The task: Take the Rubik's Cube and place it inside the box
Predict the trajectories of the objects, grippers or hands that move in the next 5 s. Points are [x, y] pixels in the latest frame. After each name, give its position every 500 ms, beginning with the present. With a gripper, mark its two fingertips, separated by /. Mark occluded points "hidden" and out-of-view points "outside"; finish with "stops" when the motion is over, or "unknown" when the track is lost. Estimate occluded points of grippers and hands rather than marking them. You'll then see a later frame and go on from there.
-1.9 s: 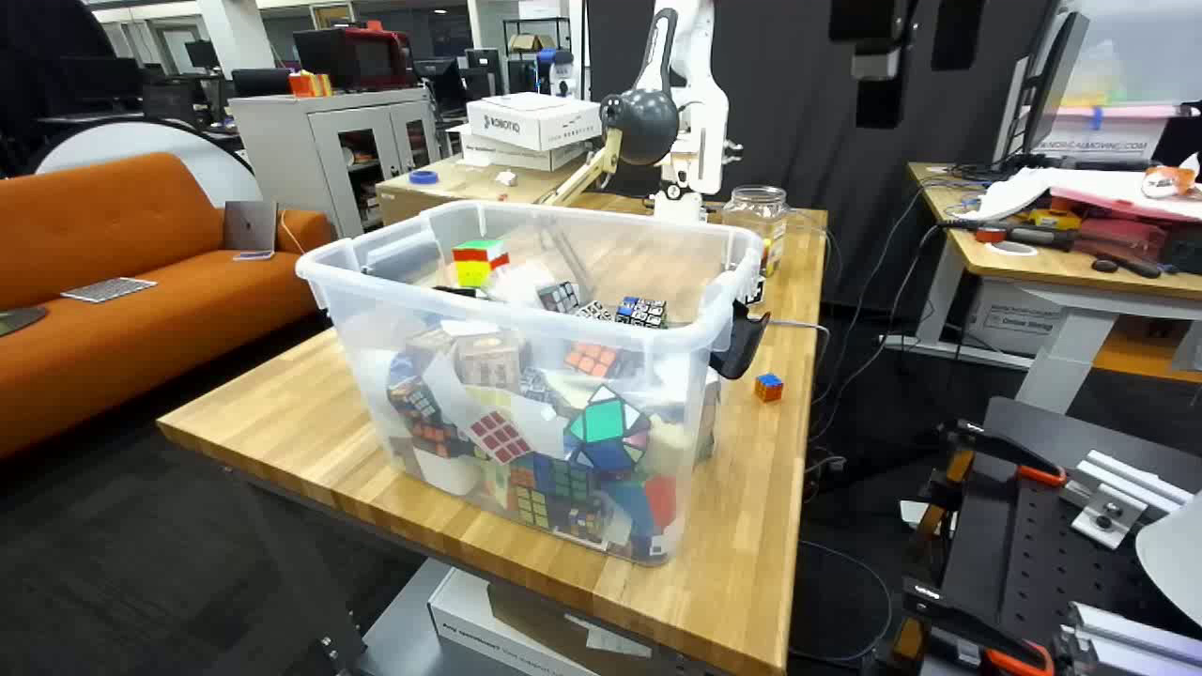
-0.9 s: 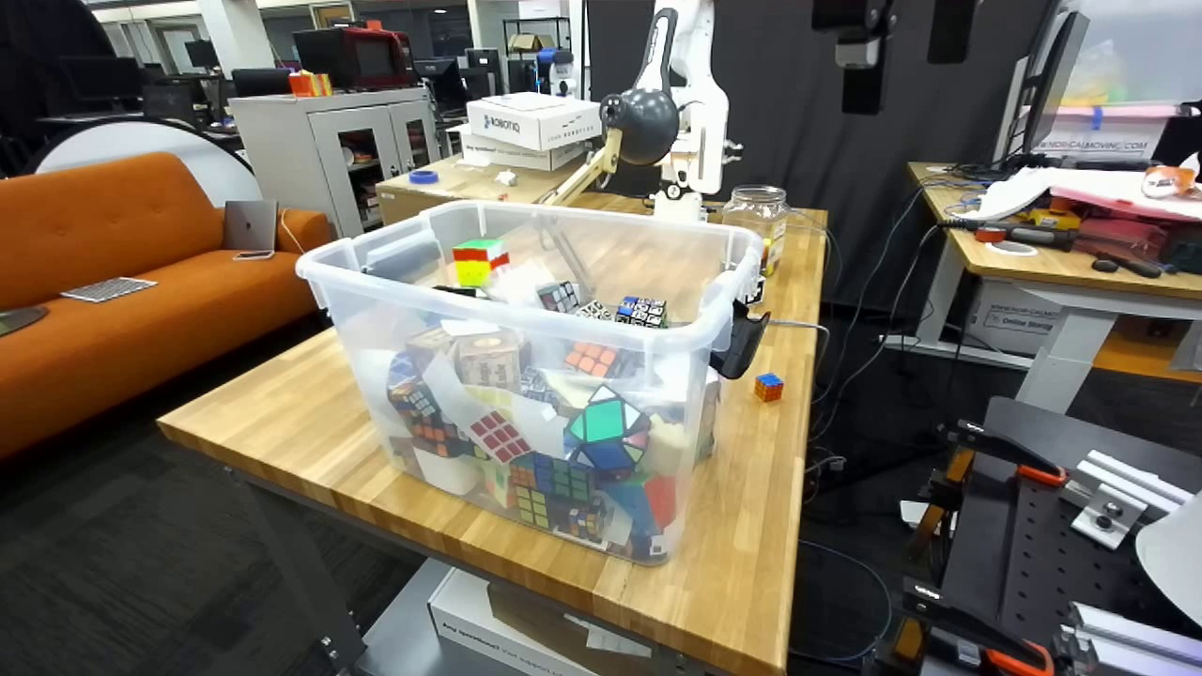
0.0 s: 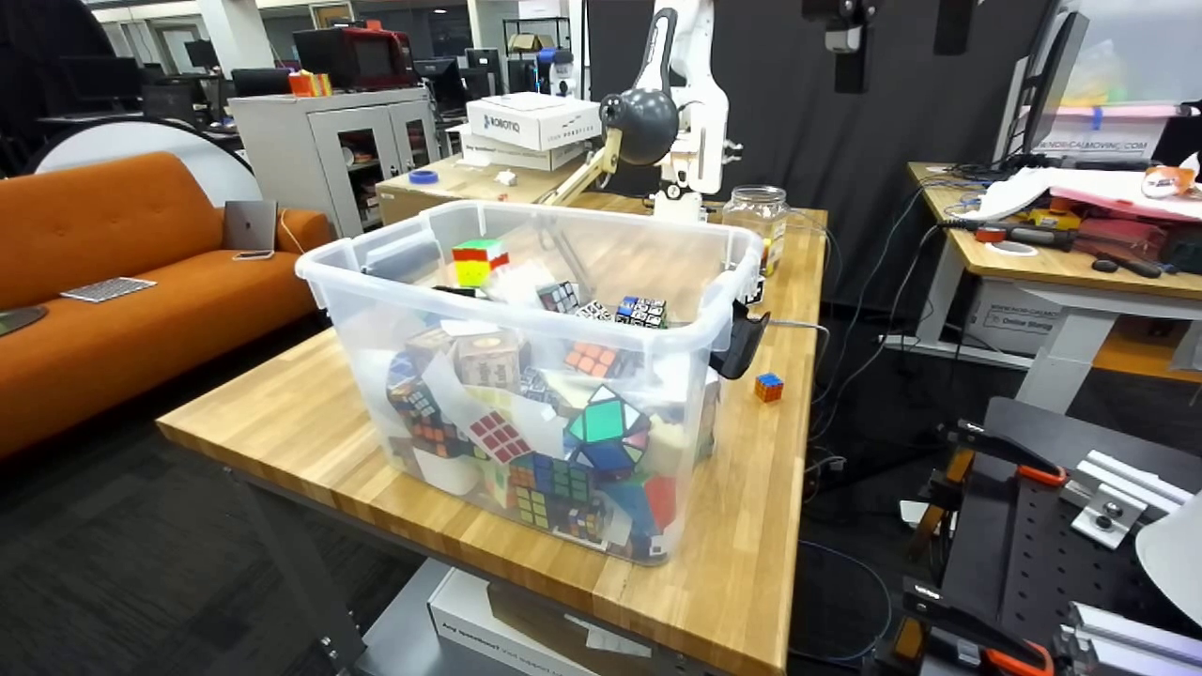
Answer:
gripper: [942, 53]/[854, 88] [941, 44]/[852, 75] [934, 37]/[849, 58] [933, 36]/[848, 59] [884, 53]/[804, 66] [835, 77]/[761, 83] [835, 74]/[761, 80] [805, 123]/[737, 126] [779, 154]/[715, 158] [773, 151]/[710, 155] [781, 224]/[722, 231]

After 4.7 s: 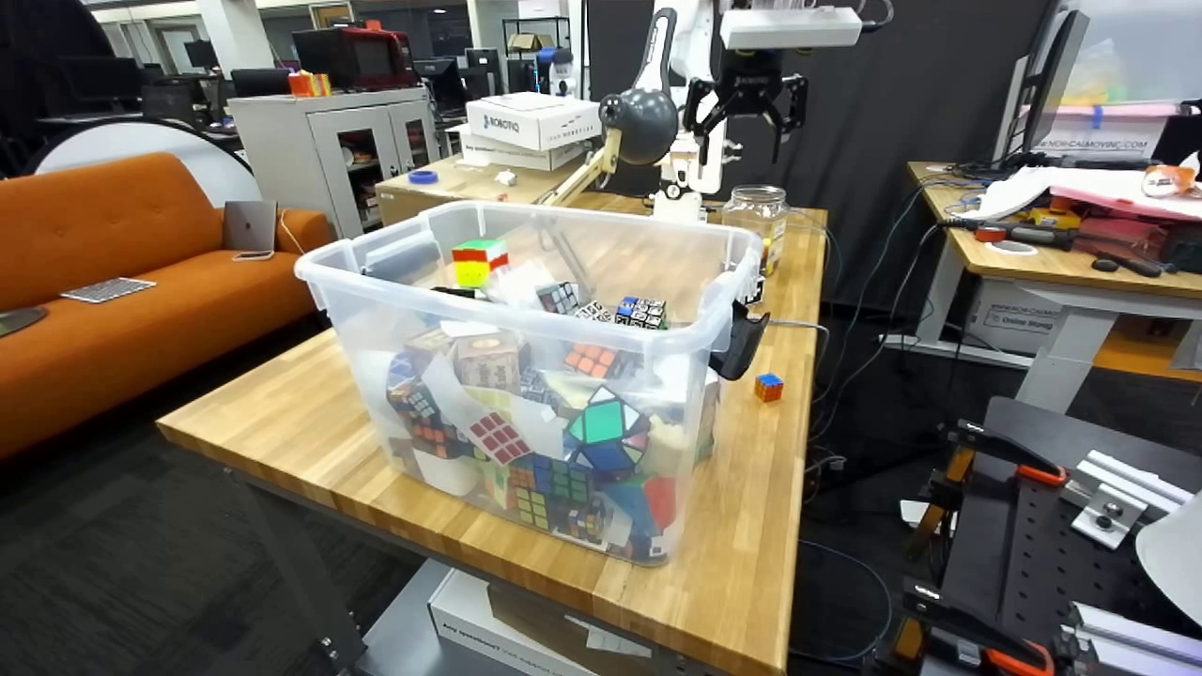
gripper: [768, 159]/[706, 162] [780, 250]/[722, 257] [775, 252]/[718, 259] [769, 261]/[712, 266] [737, 293]/[685, 297] [729, 309]/[679, 313] [735, 309]/[684, 312] [738, 327]/[688, 325] [735, 344]/[685, 342] [733, 350]/[684, 349] [725, 341]/[679, 340]

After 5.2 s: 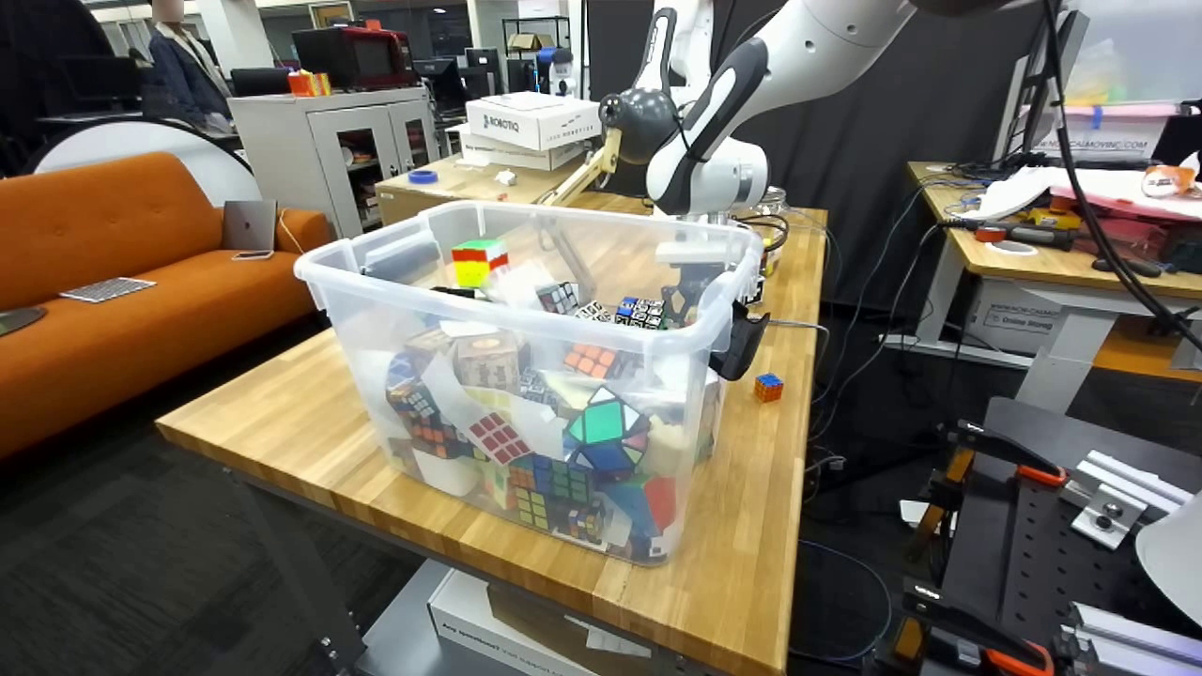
multicolored Rubik's Cube: hidden [693, 310] [696, 268] [684, 211] [656, 170] [647, 187] [676, 242] [685, 294] [676, 340] [670, 364] [670, 364]
gripper: [721, 343]/[685, 342] [711, 327]/[680, 326] [714, 280]/[681, 276] [694, 215]/[659, 209] [672, 182]/[633, 176] [649, 182]/[610, 180] [703, 269]/[672, 277] [706, 282]/[676, 290] [704, 305]/[668, 316] [704, 303]/[656, 315] [704, 293]/[657, 304]

